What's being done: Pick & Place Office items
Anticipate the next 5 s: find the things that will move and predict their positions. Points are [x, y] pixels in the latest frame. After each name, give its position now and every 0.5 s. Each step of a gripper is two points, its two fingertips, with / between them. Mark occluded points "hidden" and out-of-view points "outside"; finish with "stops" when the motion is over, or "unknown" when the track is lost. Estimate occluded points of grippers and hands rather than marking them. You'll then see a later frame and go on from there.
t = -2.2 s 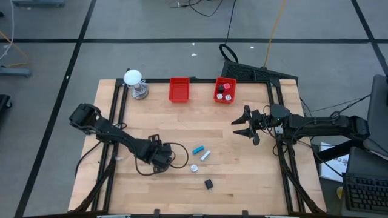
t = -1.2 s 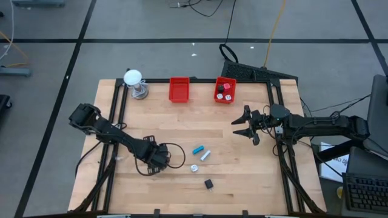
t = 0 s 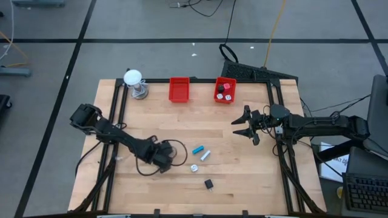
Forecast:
dark rectangular eraser: hidden [181, 134] [180, 100] hidden hidden [182, 90] stops
robot's left gripper: [163, 151]/[165, 156] [179, 134]/[182, 139] [183, 103]/[186, 107] [174, 85]/[178, 86] [176, 88]/[182, 89] [176, 87]/[182, 90] [189, 102]/[192, 107] [194, 137]/[198, 146] [196, 147]/[199, 156] [194, 147]/[197, 154] [194, 149]/[196, 154]

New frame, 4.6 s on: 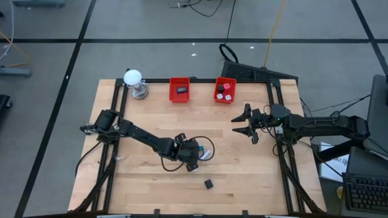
blue rectangular eraser: [198, 150] [198, 150] [197, 141] [196, 133] [196, 129] [204, 154] [204, 159] [197, 149] [187, 123] [182, 111] [177, 99]
robot's left gripper: [194, 147]/[197, 154] [195, 150]/[196, 154] [196, 148]/[197, 150] [193, 133]/[195, 135] [192, 128]/[193, 130] [202, 154]/[202, 157] [201, 160]/[201, 163] [197, 151]/[197, 154] [184, 120]/[185, 122] [175, 97]/[176, 98] [175, 94]/[177, 94]

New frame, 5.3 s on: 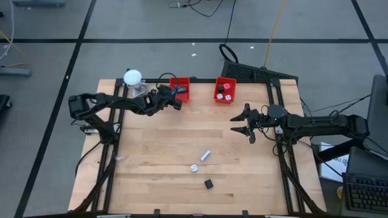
robot's left gripper: [174, 94]/[175, 95] [173, 95]/[175, 96] [172, 95]/[174, 96] [172, 95]/[174, 96] [172, 95]/[175, 96] [172, 95]/[175, 96] [180, 95]/[182, 96] [189, 105]/[190, 107] stops
robot's right gripper: [231, 128]/[230, 120] [231, 128]/[230, 120] [231, 128]/[230, 120] [231, 128]/[230, 120] [231, 128]/[230, 120] [231, 128]/[230, 120] [231, 128]/[230, 120] [231, 133]/[229, 126] [220, 148]/[217, 140] [211, 157]/[208, 147] [208, 158]/[205, 151]

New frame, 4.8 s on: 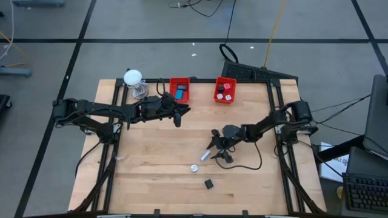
slim white eraser: [206, 156] [206, 156] [208, 146] [210, 136] [211, 127] [210, 123] [209, 125] [210, 125] [210, 124] [207, 121] [195, 118]
robot's left gripper: [189, 105]/[190, 108] [189, 105]/[190, 108] [189, 105]/[190, 108] [189, 106]/[190, 109] [195, 116]/[198, 125] [202, 121]/[205, 133] [207, 117]/[211, 128] [207, 119]/[210, 128] [208, 122]/[209, 126] [207, 121]/[208, 124] [195, 115]/[196, 118]
robot's right gripper: [210, 158]/[206, 150] [208, 157]/[206, 151] [208, 155]/[207, 153] [210, 147]/[209, 145] [214, 124]/[214, 122] [211, 124]/[212, 121] [212, 126]/[212, 123] [212, 126]/[212, 124] [212, 126]/[212, 124] [212, 127]/[212, 123] [219, 128]/[219, 122]

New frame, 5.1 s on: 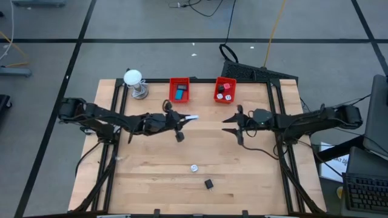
slim white eraser: [192, 117] [183, 106] [176, 97] [176, 94] [177, 91] [177, 88] [177, 89] hidden [175, 93] stops
robot's left gripper: [191, 116]/[192, 118] [180, 110]/[181, 112] [173, 94]/[175, 96] [173, 89]/[175, 89] [175, 87]/[177, 88] [175, 88]/[177, 89] [175, 89]/[179, 90] [178, 86]/[184, 88] [191, 95]/[195, 99] [196, 108]/[199, 112] [197, 110]/[200, 115]
robot's right gripper: [222, 128]/[222, 122] [230, 134]/[229, 128] [233, 137]/[231, 131] [232, 133]/[231, 127] [232, 133]/[231, 127] [232, 133]/[231, 127] [232, 133]/[231, 127] [232, 133]/[231, 127] [232, 135]/[231, 129] [228, 156]/[224, 149] [217, 174]/[213, 162]

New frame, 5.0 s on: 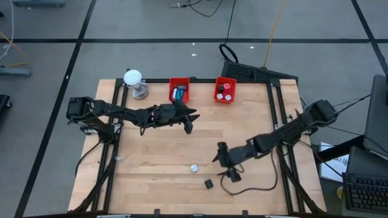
black binder clip: [209, 184] [209, 186] [209, 188] [208, 188] [207, 188] [204, 185] [199, 180] [199, 180] [199, 178] [197, 174] [197, 173]
robot's left gripper: [197, 110]/[200, 115] [196, 108]/[200, 114] [197, 105]/[201, 112] [197, 97]/[201, 103] [198, 101]/[202, 107] [198, 101]/[202, 108] [199, 102]/[202, 109] [198, 102]/[202, 108] [198, 99]/[202, 105] stops
robot's right gripper: [217, 174]/[213, 162] [214, 191]/[209, 180] [211, 189]/[205, 179] [210, 186]/[204, 175] [207, 183]/[203, 172] [206, 190]/[202, 180] [205, 183]/[201, 173] [201, 183]/[199, 172] [202, 184]/[199, 173] [198, 180]/[196, 169] [197, 177]/[196, 170]

